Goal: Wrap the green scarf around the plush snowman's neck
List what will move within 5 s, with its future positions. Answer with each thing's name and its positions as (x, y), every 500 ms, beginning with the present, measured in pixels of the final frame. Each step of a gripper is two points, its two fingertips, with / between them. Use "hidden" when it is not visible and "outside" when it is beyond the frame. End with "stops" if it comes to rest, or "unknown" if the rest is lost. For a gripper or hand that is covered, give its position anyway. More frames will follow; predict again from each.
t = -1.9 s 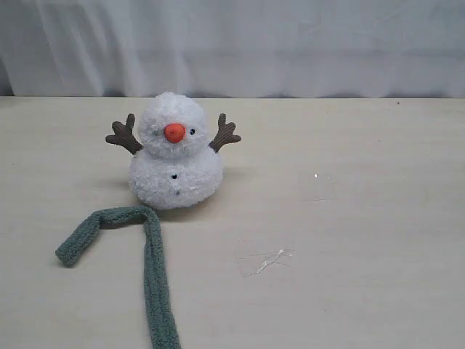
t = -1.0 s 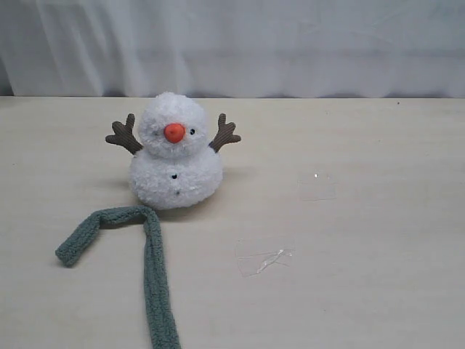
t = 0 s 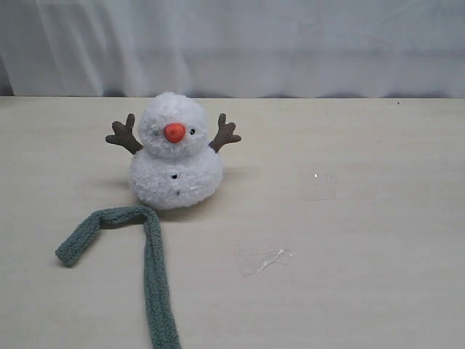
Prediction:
green scarf: (139, 260) (139, 260) (139, 260) (139, 260) (139, 260) (139, 260) (139, 261) (139, 262) (102, 180) (120, 102) (135, 99)
robot's right gripper: outside outside (452, 18)/outside (421, 112)/outside (253, 213)/(290, 194) (170, 308)/(202, 275) (141, 327)/(181, 292) (154, 315)/(156, 312) (93, 152)/(95, 147) (97, 48)/(99, 44) (122, 45)/(123, 41)

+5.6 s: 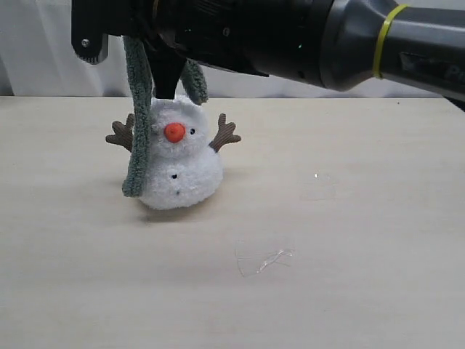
green scarf: (153, 96) (166, 116) (168, 130) (170, 133) (171, 135) (174, 136) (171, 140) (173, 139) (174, 134) stops
robot's right gripper: (151, 20)/(152, 15) (194, 59)/(194, 56) (192, 96)/(192, 92) (203, 89)/(204, 86) (208, 109)/(209, 106) (215, 124)/(216, 121) (202, 134)/(208, 125) (198, 156)/(223, 124) (208, 150)/(229, 113) (201, 79)/(215, 62) (219, 43)/(226, 38)

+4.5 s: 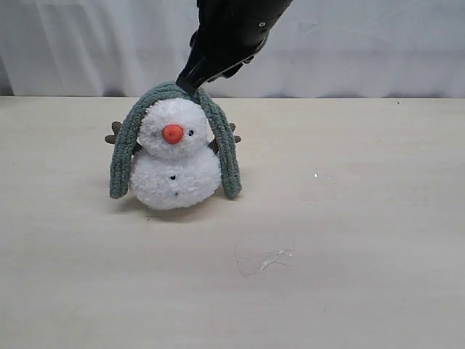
robot's left gripper: outside outside outside (75, 109)/(102, 120) (114, 140)/(136, 164) (121, 132)/(143, 156) (120, 139)/(143, 160) (133, 145)/(136, 147) stops
robot's right gripper: (201, 79)/(215, 62) (219, 43)/(226, 38) (258, 43)/(265, 39) (271, 66)/(301, 56) (240, 127)/(271, 110) (237, 139)/(264, 122) (236, 136)/(263, 118) (217, 92)/(227, 85) (174, 72)/(176, 71) (158, 78)/(160, 76) (160, 60)/(162, 59)

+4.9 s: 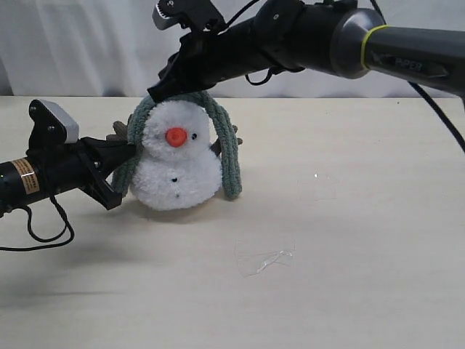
green scarf: (179, 135) (179, 135) (179, 135) (179, 135) (179, 133) (178, 130) (178, 130) (179, 134) (180, 145) stops
robot's left gripper: (135, 148)/(136, 148) (136, 147)/(137, 147) (137, 147)/(137, 148) (137, 148)/(137, 148) (133, 139)/(133, 140) (135, 121)/(135, 121) (135, 124)/(135, 124) (143, 135)/(143, 135) (145, 163)/(145, 163) (144, 158)/(144, 159) (141, 159)/(142, 159)
robot's right gripper: (161, 76)/(163, 75) (159, 97)/(161, 96) (174, 96)/(176, 95) (176, 81)/(178, 80) (171, 87)/(173, 86) (162, 87)/(164, 85) (139, 92)/(141, 91) (147, 88)/(149, 87) (150, 90)/(152, 89) (193, 110)/(219, 100) (228, 170)/(250, 153)

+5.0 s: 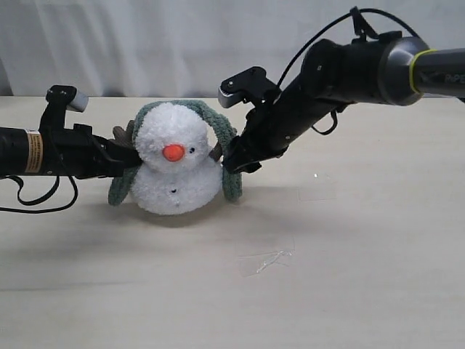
green scarf: (179, 145) (179, 145) (177, 151) (175, 157) (174, 162) (172, 165) (170, 172) (173, 174) (177, 172) (181, 168) (182, 164)
robot's left gripper: (141, 159)/(142, 159) (144, 159)/(144, 159) (144, 159)/(144, 159) (144, 159)/(144, 159) (144, 159)/(144, 159) (148, 157)/(148, 157) (149, 170)/(149, 170) (146, 179)/(160, 186) (155, 205)/(167, 216) (145, 200)/(158, 215) (143, 195)/(159, 224)
robot's right gripper: (228, 170)/(250, 153) (220, 176)/(232, 167) (214, 186)/(216, 184) (212, 215)/(214, 214) (196, 211)/(198, 210) (180, 208)/(190, 205) (175, 201)/(188, 199) (173, 195)/(185, 193) (166, 203)/(190, 199) (185, 203)/(215, 187) (200, 193)/(230, 172)

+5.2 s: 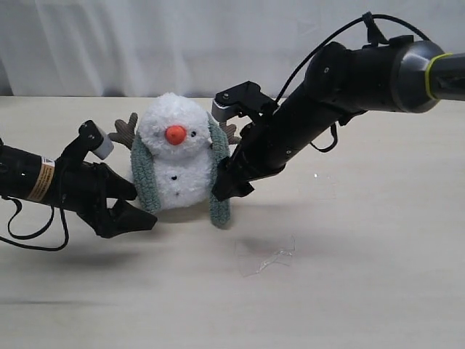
green scarf: (182, 163) (182, 163) (182, 164) (182, 167) (183, 169) (185, 170) (187, 171) (186, 171) (186, 172) (190, 172) (193, 173)
white plush snowman: (175, 156) (175, 156) (176, 156) (177, 158) (179, 160) (181, 161) stops
robot's left gripper: (139, 194)/(156, 224) (128, 181)/(147, 212) (109, 165)/(117, 175) (127, 114)/(127, 114) (149, 118)/(149, 118) (152, 112)/(152, 112) (165, 119)/(165, 119) (167, 129)/(167, 129) (142, 104)/(142, 104) (149, 169)/(149, 169) (159, 170)/(159, 170)
robot's right gripper: (215, 197)/(244, 174) (230, 109)/(252, 92) (186, 57)/(188, 55) (157, 100)/(159, 99) (162, 112)/(164, 111) (163, 112)/(165, 111) (163, 113)/(165, 112) (163, 114)/(165, 112) (163, 114)/(165, 112) (160, 116)/(168, 111) (160, 116)/(169, 110)

